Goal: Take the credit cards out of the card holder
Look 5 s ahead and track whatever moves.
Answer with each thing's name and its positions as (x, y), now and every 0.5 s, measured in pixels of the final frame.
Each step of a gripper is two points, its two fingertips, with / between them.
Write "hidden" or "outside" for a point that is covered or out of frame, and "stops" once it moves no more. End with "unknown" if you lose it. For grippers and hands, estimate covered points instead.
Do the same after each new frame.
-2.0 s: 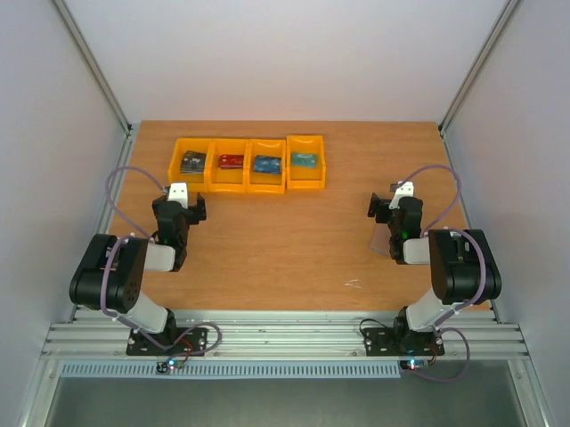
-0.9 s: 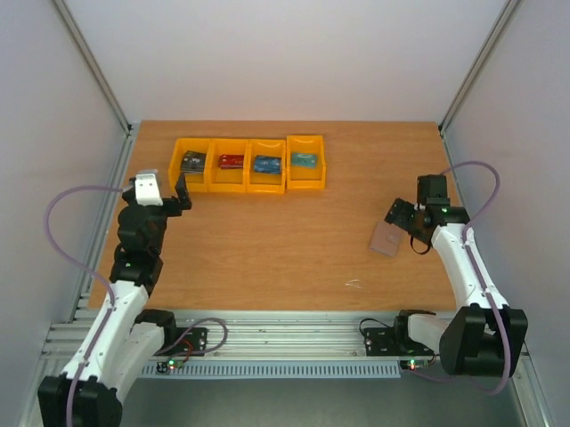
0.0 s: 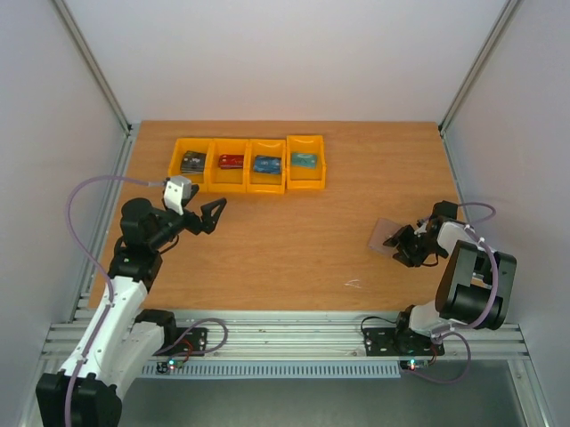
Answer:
pink card holder: (385, 237) (382, 231) (354, 194) (278, 179) (263, 184) (256, 182) stops
robot's left gripper: (198, 186)/(225, 200) (204, 183)/(229, 200) (246, 185)/(259, 203) (259, 180)/(264, 199) (259, 186)/(259, 188) (248, 181)/(251, 182) (248, 180)/(250, 181) (248, 184)/(250, 185) stops
robot's right gripper: (384, 246)/(394, 253) (387, 243)/(387, 243) (356, 203)/(356, 203) (291, 195)/(291, 195) (286, 195)/(288, 190) (261, 178)/(272, 165) (252, 178)/(263, 167) (254, 181)/(266, 171) (252, 185)/(263, 174) (251, 185)/(260, 179) (256, 184)/(259, 182)

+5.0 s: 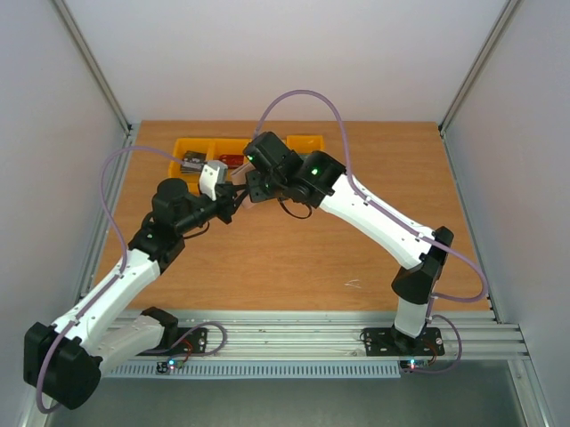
pink card holder: (253, 183) (256, 189) (264, 207) (264, 216) (266, 216) (274, 201) (259, 186) (245, 195) (248, 215) (251, 224) (251, 226)
robot's left gripper: (247, 184)/(250, 186) (250, 188)/(252, 190) (261, 207)/(262, 210) (261, 214)/(262, 218) (261, 224)/(261, 228) (260, 218)/(259, 242) (238, 187)/(258, 215) (235, 196)/(246, 206) (249, 215)/(249, 216) (250, 221)/(250, 222) (250, 224)/(251, 224)
robot's right gripper: (255, 184)/(259, 182) (278, 189)/(278, 189) (293, 204)/(298, 196) (288, 216)/(293, 204) (279, 240)/(282, 213) (272, 229)/(272, 228) (271, 193)/(272, 192) (263, 208)/(263, 207) (268, 235)/(273, 225) (279, 237)/(287, 220) (263, 240)/(273, 215)

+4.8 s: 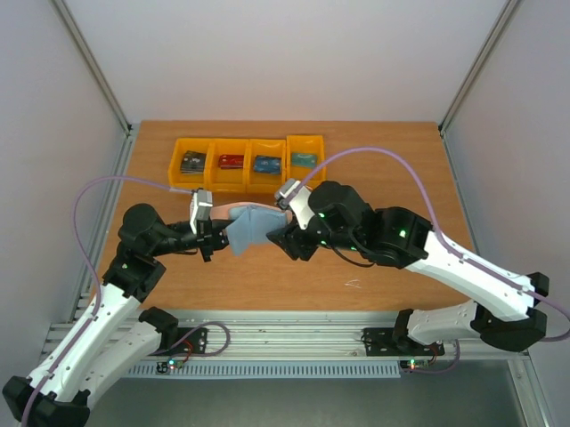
pink card holder: (252, 225) (248, 228) (246, 226) (244, 224) (242, 223) (247, 223) (264, 203) (267, 211) (263, 221) (254, 227) (241, 206)
black credit card: hidden hidden hidden (249, 224) (248, 226) (250, 228) (265, 208) (266, 216) (261, 226) (254, 232) (230, 211)
robot's left gripper: (251, 223)/(251, 224) (251, 224)/(251, 225) (251, 223)/(251, 223) (249, 219)/(249, 219) (249, 218)/(250, 219) (251, 221)/(251, 222) (245, 210)/(255, 238) (238, 210)/(255, 231) (247, 223)/(251, 257) (249, 228)/(251, 236) (225, 213)/(227, 215)
robot's right gripper: (272, 238)/(282, 215) (269, 248)/(279, 215) (270, 245)/(280, 214) (256, 252)/(268, 211) (254, 234)/(273, 199) (269, 224)/(276, 213) (290, 202)/(290, 202) (289, 216)/(289, 216) (286, 224)/(286, 224) (276, 231)/(276, 231) (301, 216)/(311, 204)

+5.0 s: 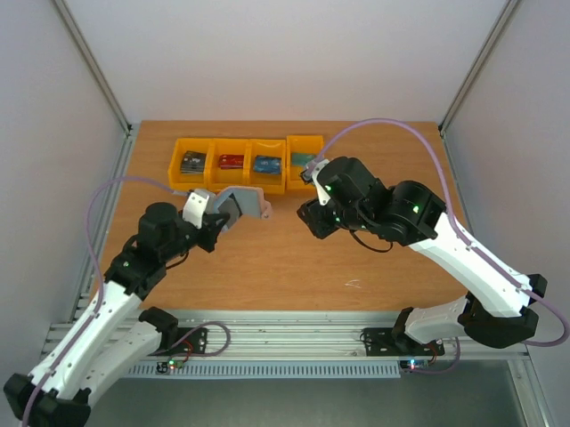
pink card holder: (240, 206) (248, 215) (253, 224) (254, 230) (254, 231) (256, 231) (256, 232) (253, 230) (258, 235) (267, 241) (271, 250)
black credit card: (230, 211) (242, 222) (249, 234) (251, 240) (253, 240) (257, 240) (260, 240) (258, 238) (282, 232) (309, 228) (317, 231)
robot's left gripper: (225, 213)/(228, 215) (237, 222)/(239, 223) (248, 240)/(248, 243) (248, 241)/(249, 244) (250, 238)/(249, 248) (249, 242)/(249, 245) (249, 243)/(249, 246) (249, 241)/(249, 244) (249, 240)/(249, 243) (257, 242)/(258, 244) (260, 255)/(262, 256)
robot's right gripper: (301, 216)/(311, 203) (244, 248)/(247, 237) (269, 238)/(271, 230) (265, 242)/(265, 242) (266, 241)/(266, 241) (270, 241)/(270, 241) (276, 239)/(276, 239) (267, 239)/(268, 237) (288, 233)/(288, 233) (320, 230)/(320, 230) (321, 237)/(321, 237)

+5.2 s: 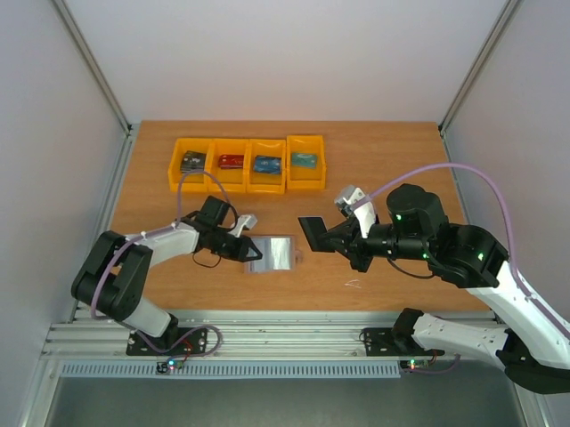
black credit card: (316, 234) (312, 234) (284, 239) (264, 257) (264, 248) (267, 226) hidden hidden hidden hidden hidden
robot's left gripper: (259, 256)/(261, 256) (226, 237)/(250, 236) (234, 206)/(237, 247) (249, 244)/(246, 261) (250, 248)/(250, 248) (249, 221)/(249, 221) (236, 235)/(238, 265) (236, 255)/(235, 272) (235, 253)/(235, 265) (236, 257)/(236, 258) (235, 243)/(235, 243)
robot's right gripper: (321, 238)/(321, 238) (316, 238)/(316, 238) (289, 243)/(289, 243) (270, 259)/(270, 259) (274, 261)/(274, 238) (275, 231)/(276, 222) (272, 228)/(272, 228) (256, 269)/(256, 269) (253, 270)/(253, 270) (253, 264)/(253, 264) (262, 268)/(261, 237)

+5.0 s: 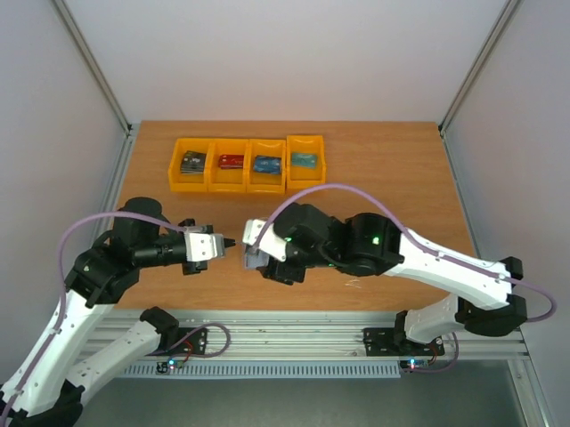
robot's left gripper: (234, 242)/(234, 242) (206, 191)/(206, 191) (192, 157)/(192, 157) (185, 146)/(185, 146) (188, 150)/(188, 150) (192, 153)/(192, 153) (193, 150)/(190, 160) (194, 148)/(193, 162) (180, 146)/(191, 157) (181, 157)/(189, 160) (189, 177)/(194, 178)
robot's right gripper: (263, 267)/(262, 236) (299, 236)/(311, 195) (307, 228)/(319, 190) (296, 204)/(308, 171) (288, 193)/(301, 162) (289, 190)/(301, 160) (289, 190)/(301, 160) (289, 190)/(300, 161) (303, 182)/(322, 157) stops

